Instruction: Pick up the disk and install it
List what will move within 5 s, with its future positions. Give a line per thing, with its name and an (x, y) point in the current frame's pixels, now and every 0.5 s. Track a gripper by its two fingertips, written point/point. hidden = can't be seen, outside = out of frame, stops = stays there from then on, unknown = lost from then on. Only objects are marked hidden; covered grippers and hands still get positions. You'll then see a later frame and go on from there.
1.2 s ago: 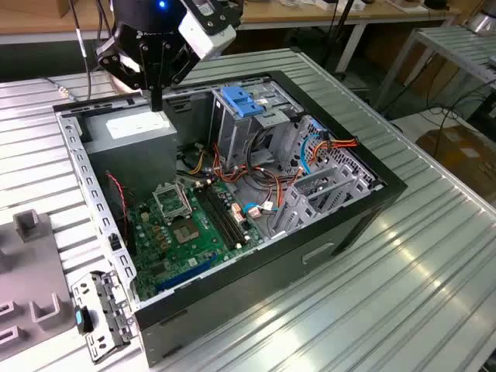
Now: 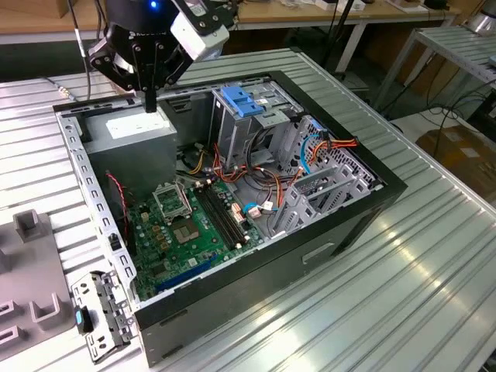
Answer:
gripper: (153, 112)/(153, 112) (150, 113)/(149, 113) (146, 114)/(146, 114) (142, 115)/(141, 115) (139, 115)/(138, 115) (136, 116)/(136, 116) (134, 116)/(133, 117) (131, 117)/(131, 117) (128, 118)/(127, 118) stops

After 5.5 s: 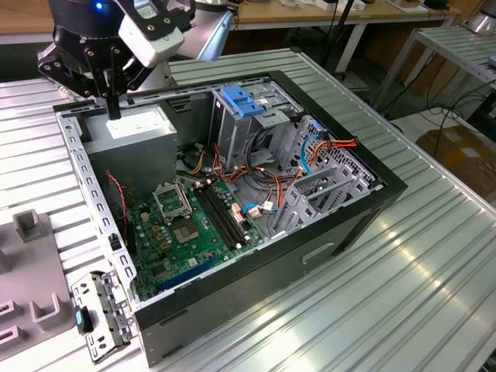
gripper: (117, 120)/(117, 120) (108, 121)/(108, 121) (107, 122)/(106, 122) (105, 122)/(104, 122) (100, 123)/(100, 123) (97, 124)/(96, 124) (93, 125)/(92, 125) (88, 126)/(87, 126) (83, 127)/(82, 127) (79, 128)/(78, 128) (75, 129)/(74, 129)

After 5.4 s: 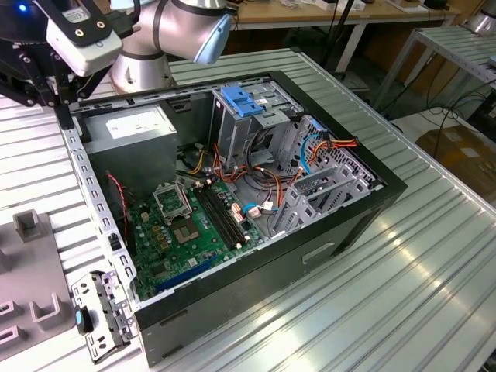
gripper: (71, 130)/(70, 130) (67, 131)/(66, 131) (63, 131)/(62, 132) (58, 132)/(58, 133) (54, 134)/(53, 134) (46, 135)/(46, 135) (40, 137)/(40, 137) (31, 139)/(31, 139) (23, 140)/(23, 141) (17, 142)/(16, 142) (11, 143)/(11, 143)

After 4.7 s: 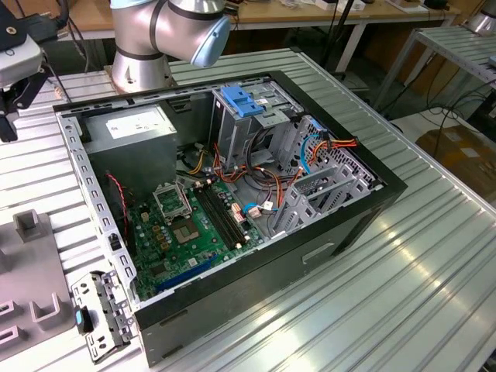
gripper: (15, 142)/(14, 142) (10, 144)/(9, 144) (5, 145)/(4, 145) outside outside outside outside outside outside outside outside

